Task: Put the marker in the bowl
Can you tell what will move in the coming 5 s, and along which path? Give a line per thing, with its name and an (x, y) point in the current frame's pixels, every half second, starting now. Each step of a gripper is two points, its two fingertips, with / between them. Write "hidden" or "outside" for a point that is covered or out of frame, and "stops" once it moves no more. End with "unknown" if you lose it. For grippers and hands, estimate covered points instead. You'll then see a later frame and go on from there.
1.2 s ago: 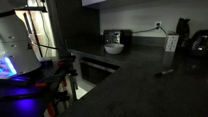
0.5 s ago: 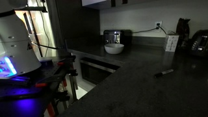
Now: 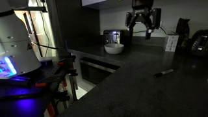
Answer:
black and grey marker: (163, 73) (163, 73) (163, 73) (163, 73) (164, 73) (154, 60) (133, 49) (118, 46) (113, 45) hidden hidden
gripper: (147, 39)/(131, 37) (166, 59)/(147, 54) (179, 71)/(159, 64) (181, 74)/(165, 69) (174, 72)/(170, 71) (162, 59)/(160, 58) (134, 43)/(133, 42) (119, 45)/(118, 44) (114, 44)/(113, 44) (113, 42)/(111, 41) (113, 38)/(112, 38)

